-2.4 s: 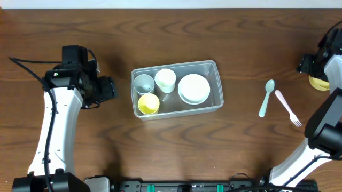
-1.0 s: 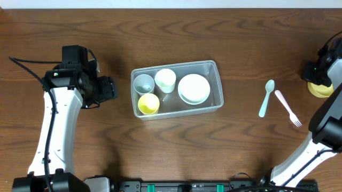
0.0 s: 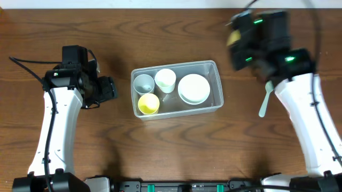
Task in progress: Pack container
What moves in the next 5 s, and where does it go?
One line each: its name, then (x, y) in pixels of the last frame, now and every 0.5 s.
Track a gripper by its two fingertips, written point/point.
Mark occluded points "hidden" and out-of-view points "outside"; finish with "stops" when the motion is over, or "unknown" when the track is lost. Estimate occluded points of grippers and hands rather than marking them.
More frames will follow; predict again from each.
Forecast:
yellow bowl: (242, 40) (197, 71) (194, 88) (194, 88) (194, 88) (195, 92) stops
robot's right gripper: (226, 51)/(226, 51) (186, 81)/(186, 81) (182, 91)/(188, 86) (195, 93)/(198, 91) (206, 103)/(209, 102) (211, 111)/(213, 111) (206, 109)/(208, 108) (253, 47)/(275, 51) (263, 80)/(282, 86) (258, 89)/(277, 95) (255, 94)/(274, 100)

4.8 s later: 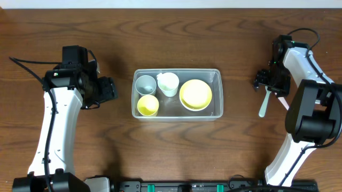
mint green spoon: (267, 98) (267, 98) (267, 98) (263, 98) (262, 97) (259, 84) (246, 74) (197, 82) (182, 104) (180, 107) (179, 108)
robot's right gripper: (257, 91)/(276, 97) (254, 92)/(273, 97) (253, 91)/(271, 97) (258, 95)/(265, 97) (260, 95)/(263, 96) (261, 95)/(263, 96) (242, 66)/(244, 66) (193, 87)/(194, 85) (180, 105)/(180, 103) (180, 115)/(181, 99) (179, 88)/(189, 69)

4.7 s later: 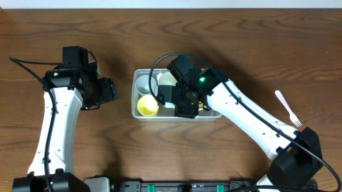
robot's right gripper: (177, 113)/(179, 95) (220, 49)/(242, 37) (295, 69)/(323, 75) (270, 122)/(301, 131) (265, 100)/(292, 100) (268, 106)/(291, 99) (275, 113)/(297, 108) (271, 112)/(292, 108) (275, 111)/(292, 109) (279, 111)/(288, 109) (282, 110)/(286, 110)

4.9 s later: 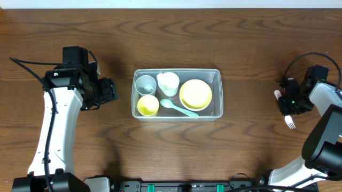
pale pink fork: (285, 110) (285, 108) (245, 87) (210, 84) (184, 108) (182, 116) stops
robot's left gripper: (96, 101)/(115, 95) (96, 101)/(115, 95) (96, 102)/(115, 95) (96, 102)/(115, 95) (96, 103)/(115, 96) (97, 102)/(116, 96) (120, 83)/(146, 91) (113, 80)/(141, 89) (93, 119)/(125, 124) (89, 133)/(121, 136) (89, 133)/(121, 136)
robot's right gripper: (282, 110)/(286, 110) (284, 107)/(286, 107) (272, 66)/(274, 65) (193, 95)/(194, 93) (182, 112)/(184, 106) (181, 97)/(188, 85) (248, 58)/(278, 58) (257, 70)/(286, 74) (260, 112)/(290, 117) (263, 123)/(295, 130) (262, 129)/(292, 136)

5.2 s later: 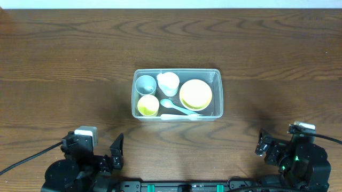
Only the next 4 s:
robot's left gripper: (89, 133)/(121, 136) (89, 133)/(121, 136) (90, 133)/(121, 136) (90, 133)/(121, 136) (90, 133)/(121, 136) (89, 134)/(121, 137) (84, 128)/(113, 124) (87, 111)/(114, 106) (87, 111)/(114, 106)
robot's right gripper: (262, 130)/(293, 137) (257, 122)/(286, 127) (249, 104)/(280, 102) (243, 109)/(273, 104) stops

